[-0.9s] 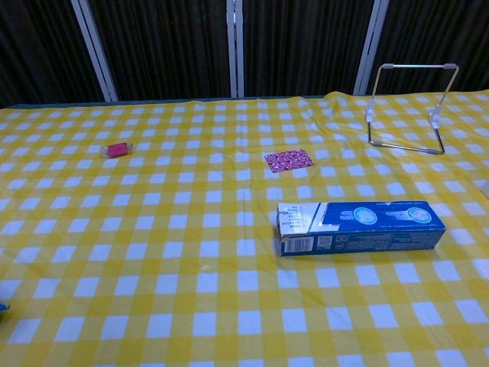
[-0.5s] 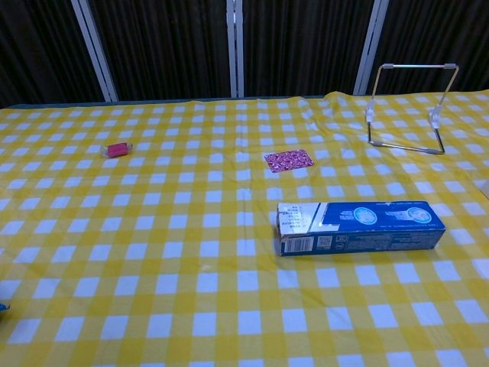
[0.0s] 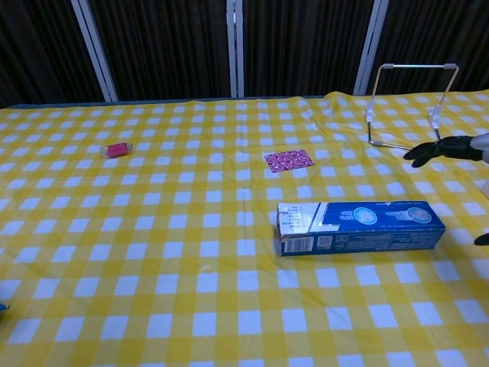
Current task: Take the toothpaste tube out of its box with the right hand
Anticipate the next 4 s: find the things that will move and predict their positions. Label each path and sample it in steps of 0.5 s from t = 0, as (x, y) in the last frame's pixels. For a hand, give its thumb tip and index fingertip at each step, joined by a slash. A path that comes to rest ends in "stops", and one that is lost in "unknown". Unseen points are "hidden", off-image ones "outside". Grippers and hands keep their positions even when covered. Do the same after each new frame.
blue and white toothpaste box: (359, 227) (359, 227) (352, 220) (345, 158) (361, 45) (370, 5) (385, 51) (364, 189) (367, 211)
blue toothpaste tube with white cap: hidden hidden hidden hidden hidden (270, 124) (266, 139) stops
right robot hand: (475, 242)/(405, 158) (417, 240)/(368, 182) (380, 229)/(354, 199) (379, 166)/(347, 135) (404, 41)/(360, 18) outside (430, 46)/(384, 22) (408, 186)/(348, 127) (453, 177)/(394, 73)

